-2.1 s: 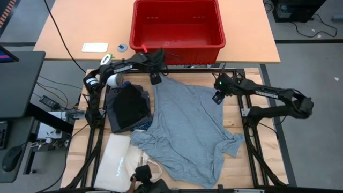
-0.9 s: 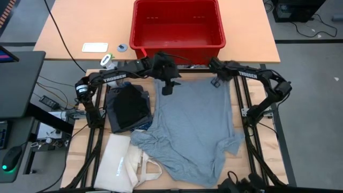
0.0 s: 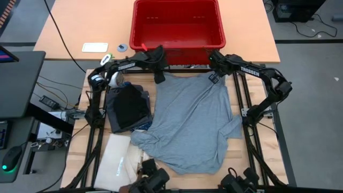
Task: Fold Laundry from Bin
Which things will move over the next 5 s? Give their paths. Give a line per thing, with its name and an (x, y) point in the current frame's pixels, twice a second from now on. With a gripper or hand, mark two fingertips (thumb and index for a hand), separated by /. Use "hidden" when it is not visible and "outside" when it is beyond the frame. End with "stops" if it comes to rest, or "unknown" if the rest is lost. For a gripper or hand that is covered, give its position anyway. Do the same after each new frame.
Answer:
blue-gray t-shirt: (190, 124) (190, 124) (190, 124) (189, 123) (188, 117) (188, 108) (188, 111) (187, 116) (187, 126) (187, 133) (186, 136)
operator's hand: (144, 184)/(140, 173) (146, 181)/(143, 169) (146, 181)/(142, 169) (143, 183)/(140, 173) (134, 188)/(130, 179) (123, 190)/(119, 181) (123, 192)/(119, 187) outside outside outside outside
robot's left gripper: (160, 70)/(162, 75) (159, 69)/(161, 75) (158, 72)/(160, 76) (159, 67)/(159, 67) (154, 56)/(154, 56) (148, 44)/(148, 44) (147, 50)/(147, 51) (156, 56)/(156, 56) (154, 80)/(154, 80) (154, 105)/(154, 105) (139, 127)/(139, 127)
robot's right gripper: (220, 72)/(221, 72) (217, 72)/(217, 71) (220, 74)/(221, 74) (223, 76)/(223, 76) (222, 68)/(222, 68) (236, 54)/(236, 54) (231, 58)/(231, 57) (228, 62)/(228, 62) (224, 88)/(225, 87) (223, 110)/(223, 109) (234, 135)/(234, 134)

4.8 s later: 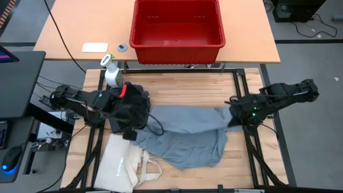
robot's left gripper: (147, 121)/(147, 121) (135, 136)/(135, 136) (138, 151)/(138, 151) (143, 153)/(143, 153) (146, 147)/(144, 155) (136, 139)/(135, 148) (130, 128)/(129, 134) (132, 132)/(132, 138) (145, 124)/(144, 130) (136, 129)/(134, 136) (132, 130)/(131, 131)
robot's right gripper: (228, 126)/(228, 126) (240, 144)/(239, 143) (239, 155)/(239, 155) (238, 162)/(238, 161) (240, 163)/(241, 158) (226, 157)/(226, 151) (210, 144)/(210, 138) (211, 148)/(212, 143) (201, 151)/(201, 145) (188, 148)/(188, 143) (187, 148)/(187, 143)

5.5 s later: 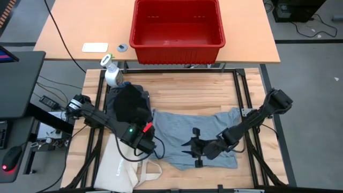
robot's left gripper: (143, 121)/(143, 121) (147, 124)/(147, 124) (149, 126)/(149, 126) (152, 125)/(152, 125) (143, 121)/(143, 126) (147, 128)/(149, 137) (146, 127)/(148, 136) (148, 126)/(149, 134) (149, 126)/(149, 126) (154, 121)/(154, 122) (153, 117)/(153, 117)
robot's right gripper: (183, 151)/(182, 146) (167, 150)/(167, 144) (152, 137)/(153, 127) (151, 131)/(152, 127) (153, 129)/(153, 129) (156, 129)/(156, 128) (156, 129)/(156, 129) (155, 132)/(155, 132) (155, 145)/(155, 144) (158, 154)/(157, 149) (156, 153)/(155, 144)

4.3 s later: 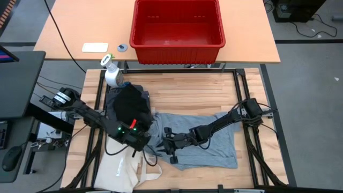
robot's left gripper: (152, 122)/(152, 122) (154, 119)/(154, 119) (156, 118)/(156, 118) (158, 119)/(158, 120) (156, 120)/(156, 120) (155, 120)/(155, 120) (155, 122)/(155, 122) (154, 118)/(154, 118) (154, 120)/(154, 120) (156, 122)/(156, 123) (152, 130)/(152, 130)
robot's right gripper: (156, 151)/(156, 148) (157, 154)/(157, 147) (158, 155)/(157, 145) (156, 161)/(155, 152) (157, 150)/(157, 147) (174, 142)/(174, 141) (177, 146)/(178, 145) (167, 158)/(167, 149) (170, 148)/(170, 142) (171, 152)/(171, 151) (166, 163)/(166, 162)

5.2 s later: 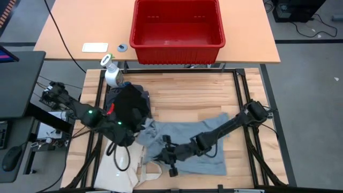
blue-gray t-shirt: (185, 145) (174, 150) (183, 152) (189, 153) (191, 154) stops
robot's left gripper: (146, 129)/(146, 129) (142, 128)/(142, 128) (163, 132)/(163, 132) (182, 132)/(182, 132) (194, 135)/(194, 135) (200, 132)/(198, 133) (203, 121)/(196, 131) (206, 114)/(199, 127) (199, 126)/(191, 137) (199, 124)/(192, 136) (200, 122)/(194, 135)
robot's right gripper: (155, 160)/(155, 160) (147, 160)/(147, 159) (166, 159)/(166, 159) (187, 165)/(187, 164) (200, 172)/(200, 171) (212, 178)/(215, 171) outside/(227, 187) (222, 190)/(226, 183) (212, 178)/(216, 170) (193, 147)/(197, 139) (194, 135)/(195, 135)

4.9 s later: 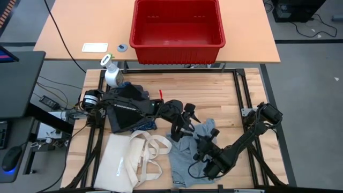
blue-gray t-shirt: (192, 155) (192, 155) (195, 155) (197, 154) (198, 154) (198, 154) (194, 144) (193, 140) stops
robot's left gripper: (200, 123)/(194, 136) (186, 117)/(180, 130) (176, 127)/(171, 139) (180, 132)/(176, 145) (188, 135)/(184, 147) (191, 135)/(189, 139) (188, 113)/(188, 114) (186, 103)/(186, 111) (177, 117)/(175, 128) (173, 119)/(172, 129) (173, 119)/(172, 129)
robot's right gripper: (193, 135)/(195, 133) (202, 139)/(202, 139) (218, 137)/(220, 135) (215, 141)/(220, 135) (219, 145)/(224, 138) (214, 144)/(220, 138) (210, 152)/(214, 145) (207, 154)/(211, 147) (195, 160)/(196, 152) (200, 154)/(199, 149) (198, 150)/(198, 150)

